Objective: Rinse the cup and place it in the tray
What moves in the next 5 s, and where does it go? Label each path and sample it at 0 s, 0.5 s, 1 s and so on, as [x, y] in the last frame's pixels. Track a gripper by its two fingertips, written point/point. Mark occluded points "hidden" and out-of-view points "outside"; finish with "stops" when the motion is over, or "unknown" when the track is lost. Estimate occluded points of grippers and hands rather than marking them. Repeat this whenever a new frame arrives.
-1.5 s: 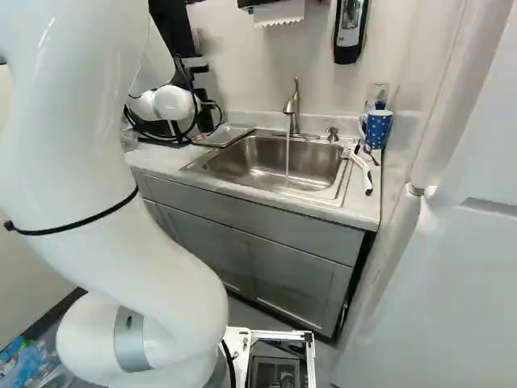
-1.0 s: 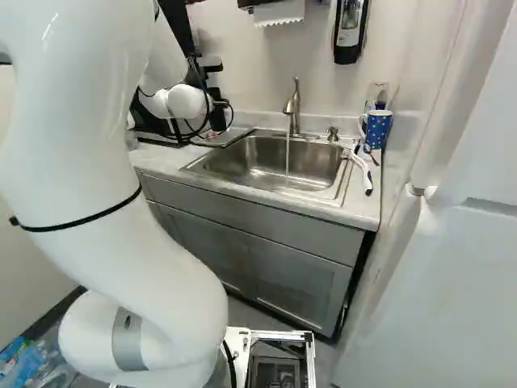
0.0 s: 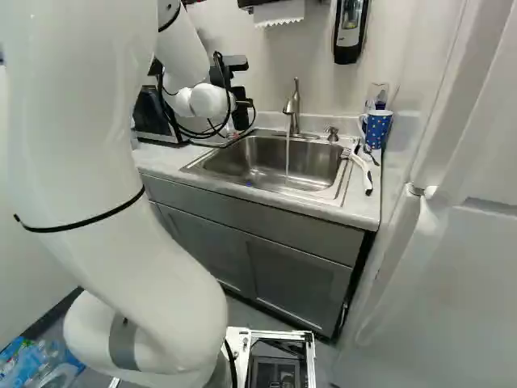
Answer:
black cup: [239, 108] [245, 118] [250, 127] [254, 136] [260, 142] [265, 143] [271, 144] [277, 145] [284, 145] stops
robot gripper: [234, 100]/[250, 103] [240, 109]/[256, 112] [245, 118]/[262, 121] [250, 127]/[267, 130] [255, 132]/[272, 136] [260, 134]/[276, 137] [266, 135]/[283, 138] [272, 136]/[289, 139] [279, 137]/[296, 140] stops

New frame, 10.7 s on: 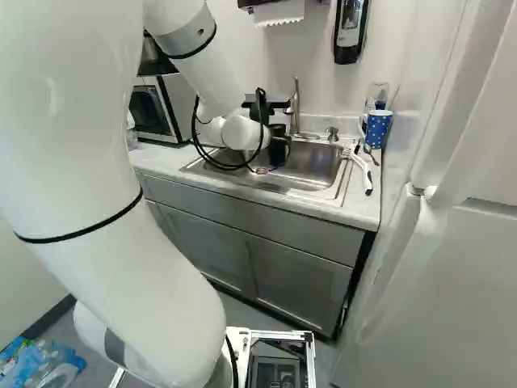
black cup: [276, 145] [265, 143] [260, 134] [254, 124] [254, 119] [252, 112] [252, 107] [251, 102] stops
robot gripper: [271, 137]/[288, 140] [260, 134]/[277, 137] [255, 125]/[272, 128] [250, 116]/[267, 119] [249, 109]/[266, 112] [248, 102]/[265, 105] [248, 97]/[265, 101] [247, 93]/[265, 96] [248, 92]/[263, 100] [249, 92]/[262, 103] [250, 91]/[260, 107]

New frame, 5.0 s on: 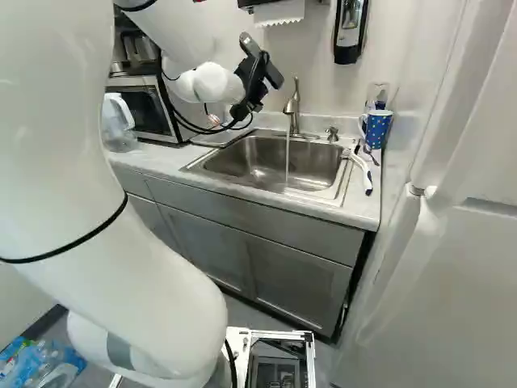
robot gripper: [250, 91]/[260, 107] [251, 88]/[257, 106] [253, 85]/[254, 105] [255, 83]/[251, 104] [257, 84]/[248, 102] [258, 85]/[246, 102] [257, 85]/[248, 103] [255, 85]/[251, 104] [253, 86]/[254, 106] [251, 87]/[256, 108] [250, 90]/[260, 108]

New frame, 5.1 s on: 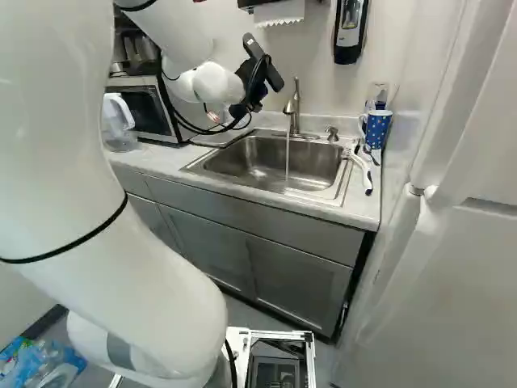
black cup: [250, 99] [250, 100] [250, 101] [251, 102] [251, 102] [241, 101] [229, 101] [222, 102] [218, 109] [219, 114] [220, 118]
robot gripper: [250, 91]/[260, 108] [249, 92]/[263, 105] [248, 93]/[264, 101] [247, 93]/[265, 97] [246, 93]/[264, 95] [237, 92]/[254, 95] [226, 91]/[243, 95] [219, 93]/[235, 96] [215, 100]/[231, 103] [215, 106]/[231, 109] [216, 109]/[232, 112]

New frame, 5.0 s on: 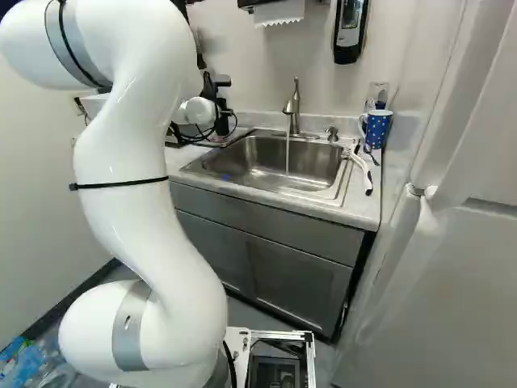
robot gripper: [216, 109]/[232, 112] [213, 110]/[237, 114] [212, 108]/[239, 112] [212, 101]/[238, 105] [211, 93]/[237, 97] [210, 85]/[236, 88] [214, 76]/[241, 79] [222, 70]/[249, 73] [232, 68]/[258, 72] [242, 68]/[269, 71] [250, 67]/[277, 70]

